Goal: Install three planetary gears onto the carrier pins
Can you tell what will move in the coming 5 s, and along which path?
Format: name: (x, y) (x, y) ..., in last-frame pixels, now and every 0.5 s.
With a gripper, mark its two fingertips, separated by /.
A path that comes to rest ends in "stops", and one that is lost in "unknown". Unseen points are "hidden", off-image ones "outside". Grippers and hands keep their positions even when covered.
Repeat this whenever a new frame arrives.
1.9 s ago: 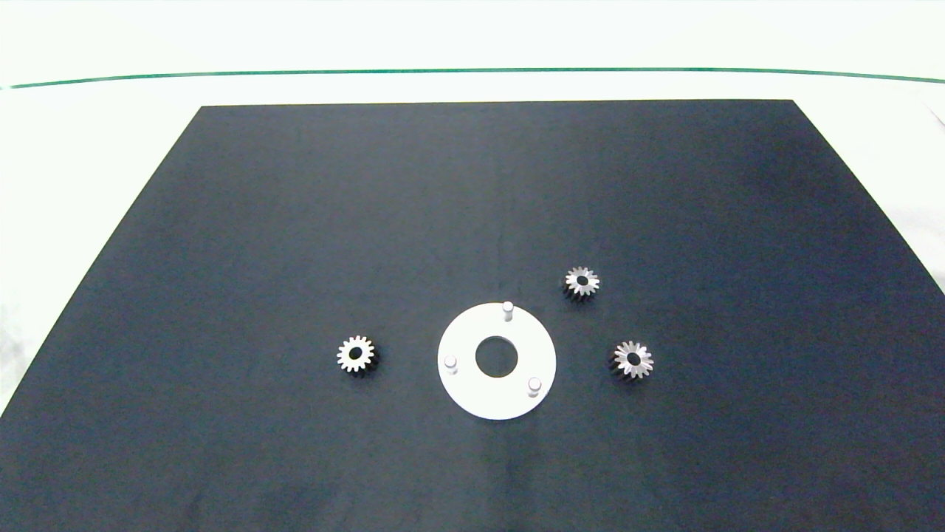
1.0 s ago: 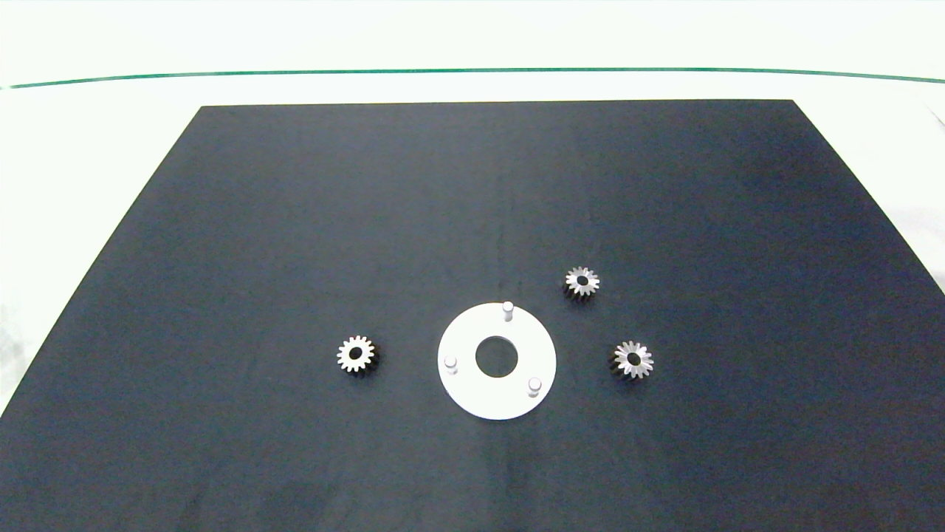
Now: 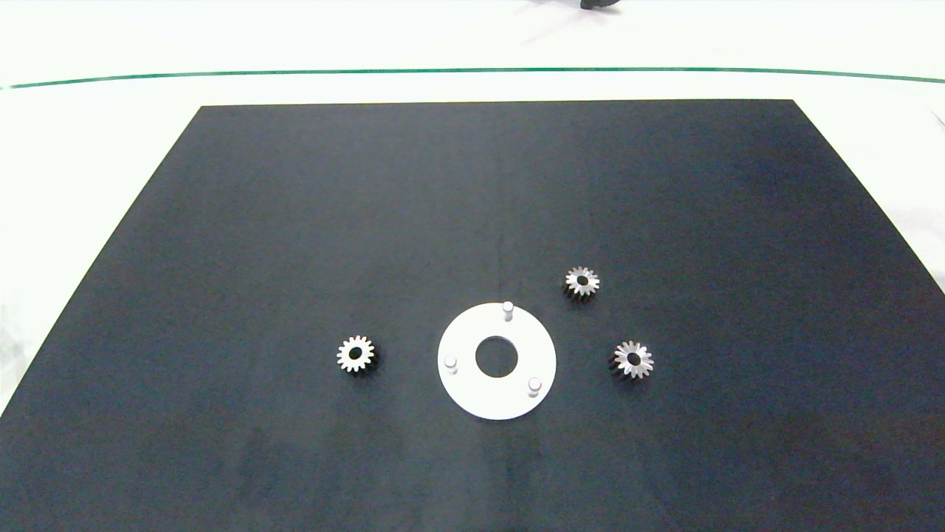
robot's left gripper: outside outside/(85, 440) (35, 353)/(145, 390) (35, 342)/(146, 378) (47, 351)/(155, 388) (48, 352)/(156, 390) (40, 351)/(150, 387) (37, 350)/(148, 387) (35, 348)/(146, 384) (29, 346)/(142, 381) (25, 345)/(140, 379)
robot's right gripper: outside (934, 501)/outside (815, 441)/(883, 379) (714, 393)/(772, 343) (653, 382)/(705, 333) (630, 375)/(680, 321) (615, 380)/(663, 324) (603, 379)/(651, 326) (601, 381)/(644, 330) (608, 378)/(642, 335) (609, 376)/(637, 341)

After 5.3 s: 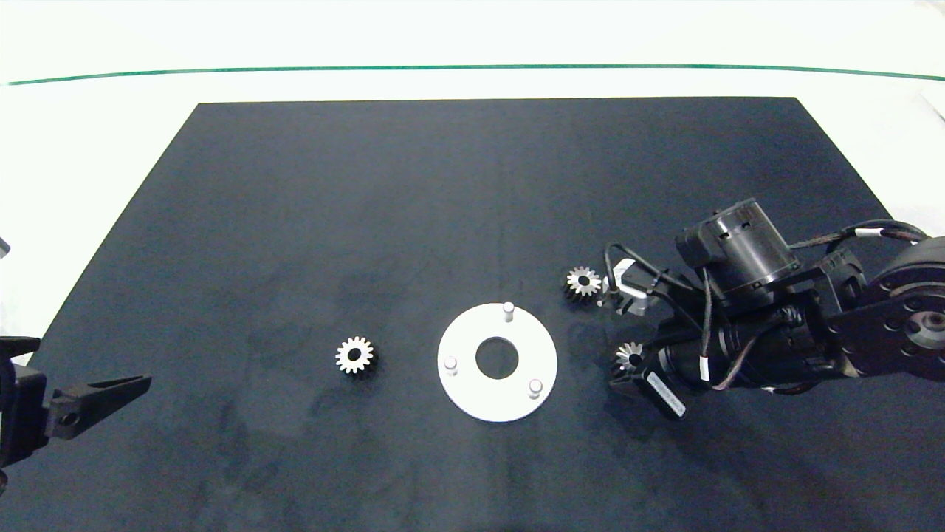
robot's left gripper: (23, 342)/(138, 376) (19, 339)/(135, 371) (13, 337)/(131, 367) (9, 336)/(128, 366) stops
robot's right gripper: (615, 377)/(638, 348) (620, 372)/(636, 352) (622, 364)/(631, 352) (610, 337)/(619, 325) (598, 344)/(623, 311) (586, 358)/(635, 295) (592, 371)/(641, 310) (603, 377)/(651, 319) (597, 376)/(641, 325) (601, 374)/(638, 332) (602, 368)/(632, 334)

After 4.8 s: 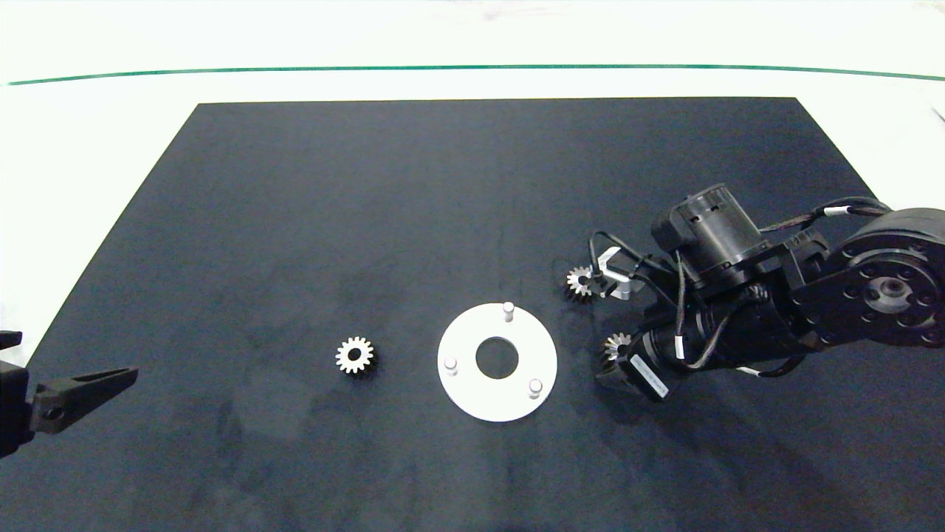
small silver gear: (620, 353) (619, 352) (619, 352) (617, 352) (612, 349) (589, 333) (566, 333) (550, 354) (535, 373) stops
robot's left gripper: (4, 337)/(124, 368) (4, 336)/(124, 368) (1, 335)/(123, 366) (2, 335)/(123, 367) (2, 335)/(123, 367) outside/(119, 366) outside/(104, 365) stops
robot's right gripper: (602, 371)/(635, 335) (604, 365)/(630, 336) (608, 360)/(626, 340) (611, 356)/(623, 343) (604, 358)/(617, 344) (583, 336)/(596, 322) (548, 337)/(562, 320) (550, 360)/(564, 340) (526, 382)/(538, 363) (519, 389)/(531, 369) (525, 385)/(538, 365)

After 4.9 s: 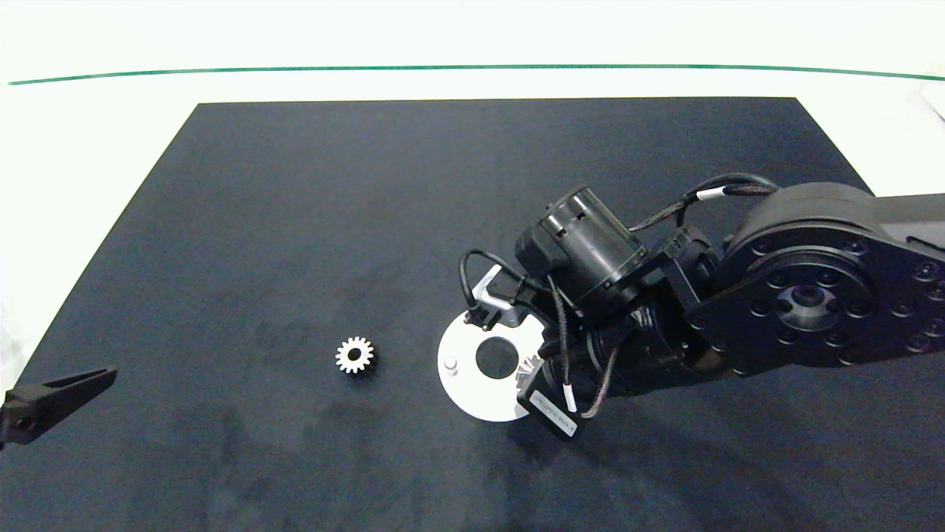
robot's right gripper: (526, 385)/(538, 365) (524, 387)/(536, 367) (525, 391)/(537, 371) (525, 391)/(537, 372) (506, 421)/(554, 345) (521, 393)/(571, 320) (580, 273)/(643, 226) (570, 272)/(631, 233) (569, 298)/(626, 255) (559, 297)/(614, 257) (558, 303)/(606, 268)

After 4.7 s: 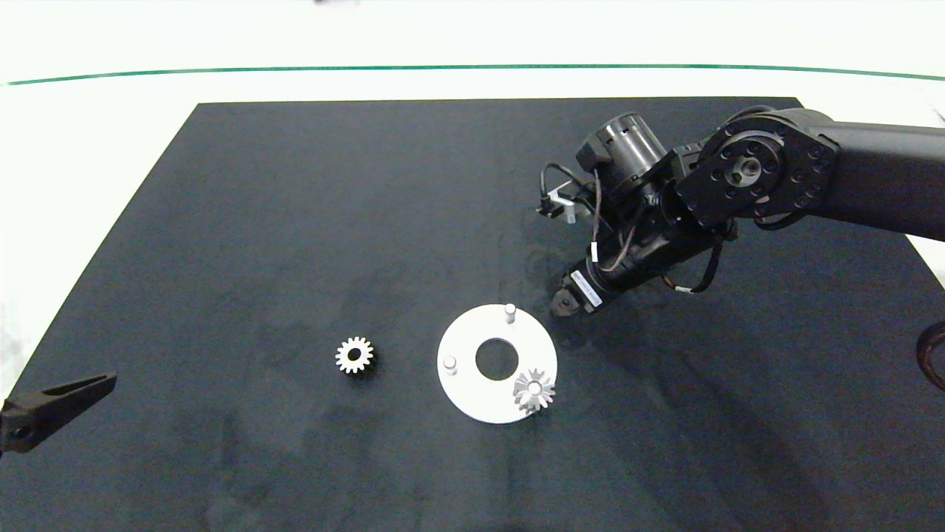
robot's right gripper: (556, 303)/(608, 264) (560, 300)/(604, 268) (563, 299)/(599, 274) (570, 295)/(597, 276) (582, 290)/(601, 278) (587, 290)/(597, 283) (588, 291)/(595, 286) (583, 291)/(590, 286) (559, 308)/(611, 272) (558, 307)/(611, 271) (556, 316)/(607, 280)

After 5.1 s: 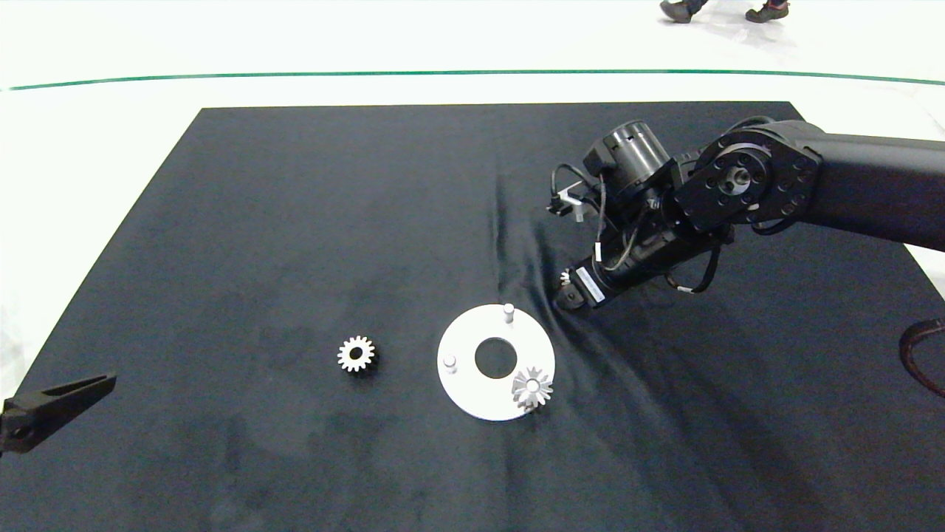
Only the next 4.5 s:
robot's right gripper: (560, 316)/(612, 281) (585, 315)/(638, 278) (586, 271)/(648, 242) (585, 224)/(653, 197) (582, 268)/(648, 242) (577, 276)/(641, 250) (562, 292)/(623, 265) (562, 292)/(619, 267) (567, 290)/(615, 270) (573, 288)/(612, 271)

